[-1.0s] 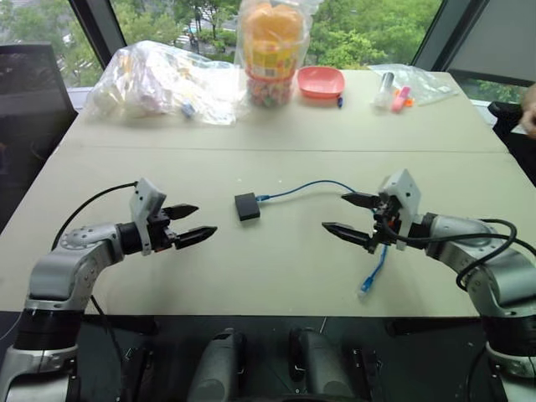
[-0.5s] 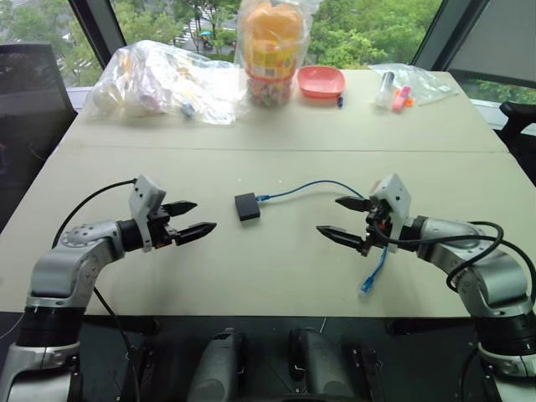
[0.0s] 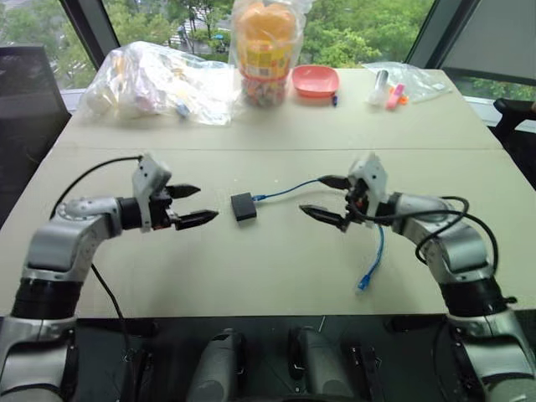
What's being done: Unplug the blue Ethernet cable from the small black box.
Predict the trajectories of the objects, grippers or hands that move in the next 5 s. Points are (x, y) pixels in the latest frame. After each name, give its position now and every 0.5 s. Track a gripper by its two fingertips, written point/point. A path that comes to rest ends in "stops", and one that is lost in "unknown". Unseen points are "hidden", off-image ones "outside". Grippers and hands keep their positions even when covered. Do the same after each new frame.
small black box: (244, 207) (237, 209) (234, 209) (236, 207) (235, 207) (226, 210) (226, 187) (238, 138) (238, 129) (235, 129) (247, 134)
blue Ethernet cable: (345, 208) (337, 207) (335, 208) (334, 201) (333, 199) (326, 203) (326, 194) (331, 172) (329, 166) (328, 166) (343, 164)
left gripper: (201, 189)/(219, 213) (182, 200)/(196, 228) (181, 199)/(198, 226) (183, 203)/(198, 229) (177, 216)/(193, 242) (172, 213)/(190, 238) (176, 178)/(192, 194) (211, 134)/(221, 139) (238, 131)/(246, 136) (240, 131)/(244, 132) (250, 137)/(254, 138)
right gripper: (317, 179)/(298, 206) (250, 185)/(246, 212) (254, 202)/(254, 207) (261, 185)/(259, 212) (256, 178)/(252, 203) (245, 196)/(241, 204) (245, 178)/(243, 182) (260, 126)/(257, 131) (271, 126)/(263, 133) (292, 147)/(272, 158) (277, 130)/(273, 126)

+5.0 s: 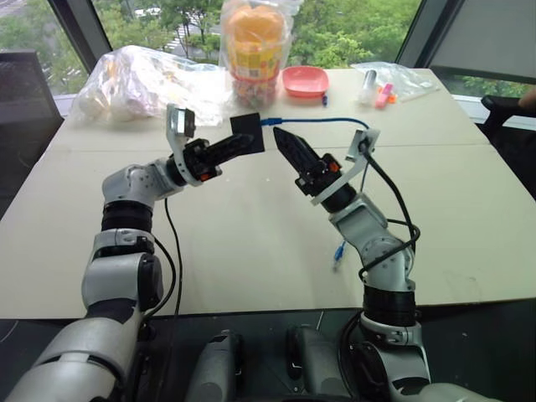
small black box: (247, 134) (251, 141) (252, 143) (248, 143) (238, 140) (243, 140) (249, 143) (243, 143) (204, 126) (265, 142) (294, 157)
blue Ethernet cable: (343, 164) (343, 169) (346, 168) (343, 167) (332, 166) (334, 166) (338, 167) (353, 165) (390, 174) (423, 167) (413, 178)
left gripper: (250, 137)/(254, 138) (254, 145)/(258, 146) (255, 147)/(259, 148) (251, 147)/(255, 148) (240, 143)/(245, 144) (246, 143)/(250, 144) (252, 146)/(256, 147) (246, 148)/(250, 148) (207, 131)/(211, 132) (264, 146)/(269, 150) (290, 157)/(298, 165)
right gripper: (277, 130)/(273, 126) (274, 131)/(271, 122) (269, 132)/(266, 127) (270, 131)/(268, 129) (282, 127)/(280, 125) (272, 129)/(269, 126) (265, 131)/(263, 127) (278, 129)/(277, 126) (338, 121)/(336, 117) (374, 145)/(372, 147) (337, 178)/(314, 183)

